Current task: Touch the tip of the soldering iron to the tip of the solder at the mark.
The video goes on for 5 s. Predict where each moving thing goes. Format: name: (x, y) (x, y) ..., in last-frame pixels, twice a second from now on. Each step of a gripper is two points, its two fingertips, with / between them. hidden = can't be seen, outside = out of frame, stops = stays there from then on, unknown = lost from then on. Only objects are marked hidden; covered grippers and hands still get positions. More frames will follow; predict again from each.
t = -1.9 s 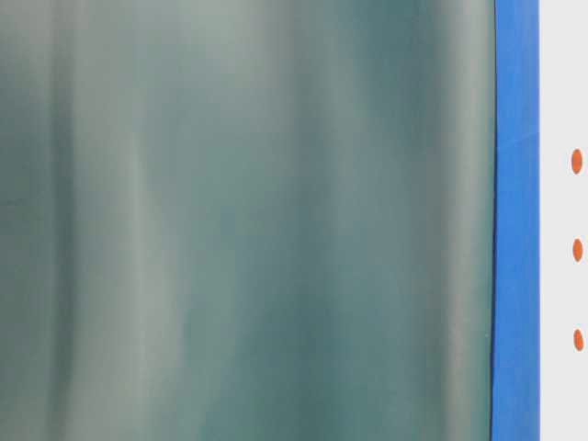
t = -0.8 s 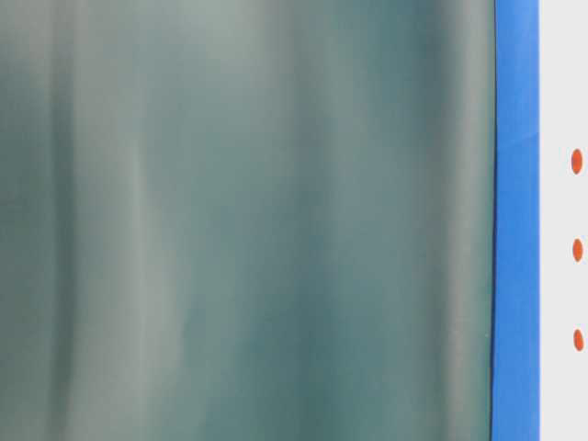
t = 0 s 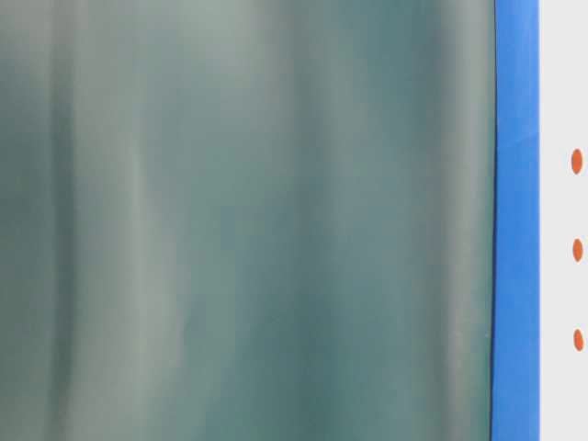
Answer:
red-handled soldering iron: hidden hidden hidden hidden hidden (428, 96) (432, 105) (462, 128) (468, 134) (487, 149) (507, 163)
yellow solder wire: hidden hidden hidden hidden hidden (469, 395) (483, 401) (525, 407) (541, 402) (550, 398) (559, 394)
left gripper: outside outside outside outside outside outside outside outside (521, 436)/(523, 439) (531, 432)/(533, 437) (540, 427)/(542, 435)
right gripper: outside outside outside outside outside (446, 25)/(452, 13) (445, 60)/(452, 48) (475, 98)/(482, 86) (481, 107)/(487, 94) (501, 127)/(507, 113) (520, 146)/(527, 133)

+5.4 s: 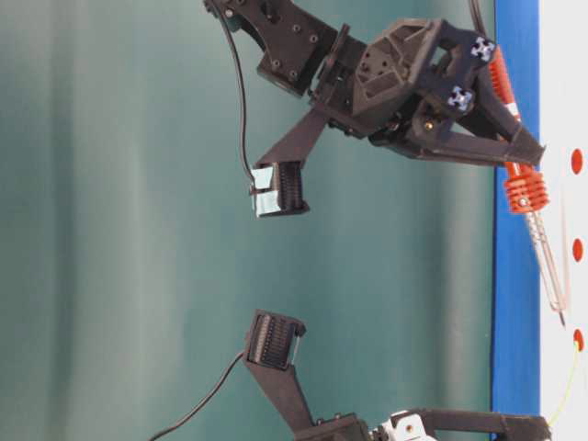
red-handled soldering iron: (523, 175) (536, 176) (538, 176) (538, 176) (538, 176) (538, 176) (538, 176) (536, 179) (482, 151) (440, 119) (444, 109)
yellow solder wire: (567, 391) (569, 393) (573, 394) (574, 395) (574, 395) (574, 395) (549, 394) (498, 406) (475, 417) (474, 406) (488, 364)
left gripper: (548, 424)/(550, 433) (551, 424)/(553, 433) (556, 425)/(558, 434) (559, 426)/(560, 435) (559, 427)/(560, 436) (559, 427)/(560, 436) (531, 430)/(532, 439) outside outside outside (505, 333)/(507, 343)
right gripper: (537, 163)/(543, 149) (553, 163)/(560, 148) (556, 163)/(563, 149) (556, 164)/(563, 149) (556, 164)/(563, 149) (556, 164)/(563, 149) (556, 164)/(563, 149) (554, 166)/(561, 151) (498, 134)/(505, 121) (455, 92)/(462, 79) (458, 74)/(466, 62)

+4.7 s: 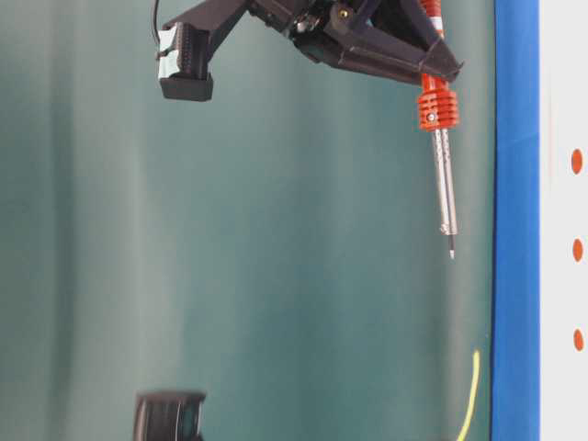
red-handled soldering iron: (438, 112) (450, 107) (474, 102) (518, 105) (545, 107) stops
yellow solder wire: (472, 397) (502, 351) (533, 353) (533, 354) (534, 355) (534, 355) (534, 355) (534, 355) (534, 355) (531, 358) (515, 368)
left gripper: outside (516, 331)/(517, 341) (556, 325)/(558, 336) (556, 326)/(558, 337) (556, 326)/(559, 337) (556, 326)/(559, 337) (556, 326)/(559, 337) (557, 327)/(559, 338) (557, 327)/(558, 338) (549, 335)/(551, 346) (515, 371)/(517, 382)
right gripper: (454, 79)/(461, 66) (464, 70)/(471, 57) (486, 60)/(494, 46) (530, 66)/(537, 52) (557, 70)/(564, 55) (559, 70)/(566, 55) (560, 70)/(568, 55) (560, 70)/(568, 55) (560, 70)/(568, 55) (560, 70)/(567, 56) (556, 73)/(564, 59)

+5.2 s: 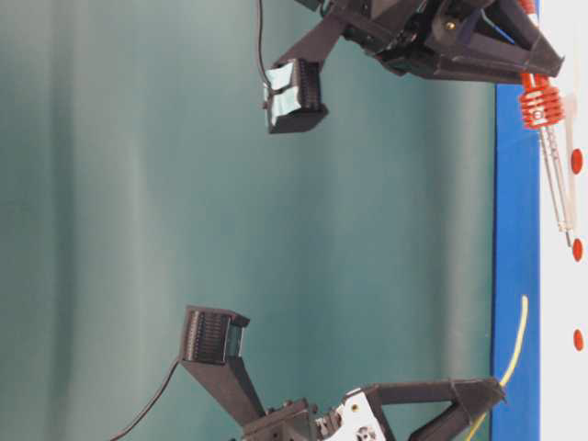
red-handled soldering iron: (542, 110) (522, 95) (503, 80) (483, 65) (492, 61) (500, 59) (510, 54) (538, 51) (554, 55) (556, 62) (554, 62)
yellow solder wire: (508, 372) (504, 349) (500, 325) (496, 302) (495, 305) (494, 308) stops
left gripper: (501, 385)/(503, 396) (517, 334)/(520, 345) (533, 283)/(536, 294) (549, 233)/(552, 244) (550, 235)/(553, 246) (551, 238)/(554, 249) (551, 238)/(554, 249) (552, 238)/(555, 250) (554, 240)/(557, 251) stops

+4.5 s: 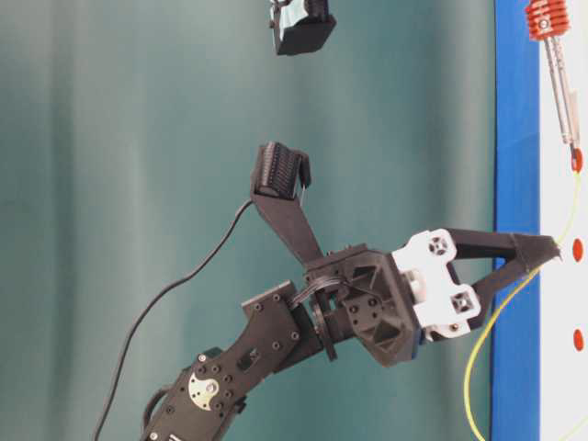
red-handled soldering iron: (556, 62) (554, 62) (554, 63) (555, 63) (555, 63) (555, 63) (555, 63) (555, 63) (555, 63) (534, 68) (480, 65)
yellow solder wire: (497, 311) (497, 311) (497, 311) (497, 311) (496, 310) (496, 308) (496, 307) (496, 306) (477, 308) (455, 344) (440, 376)
left gripper: (556, 243)/(559, 254) (556, 243)/(559, 254) (556, 243)/(559, 254) (557, 243)/(559, 254) (557, 239)/(560, 250) (558, 236)/(560, 247) (558, 235)/(560, 246) (558, 234)/(560, 245) (517, 251)/(519, 262) (464, 340)/(468, 351) (432, 402)/(436, 414)

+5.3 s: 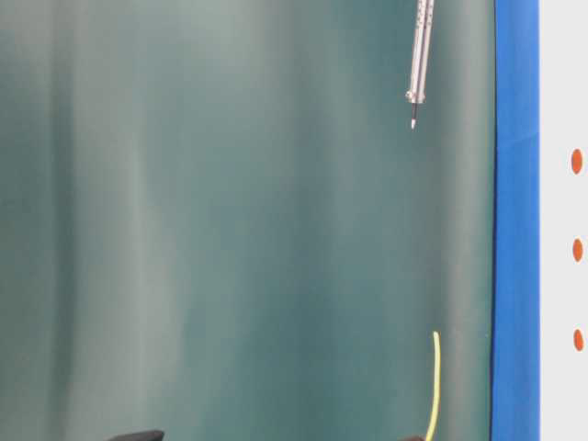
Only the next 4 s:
red-handled soldering iron: (420, 55) (406, 53) hidden hidden hidden hidden hidden hidden hidden
yellow solder wire: (435, 387) (486, 411) hidden hidden hidden hidden hidden hidden hidden

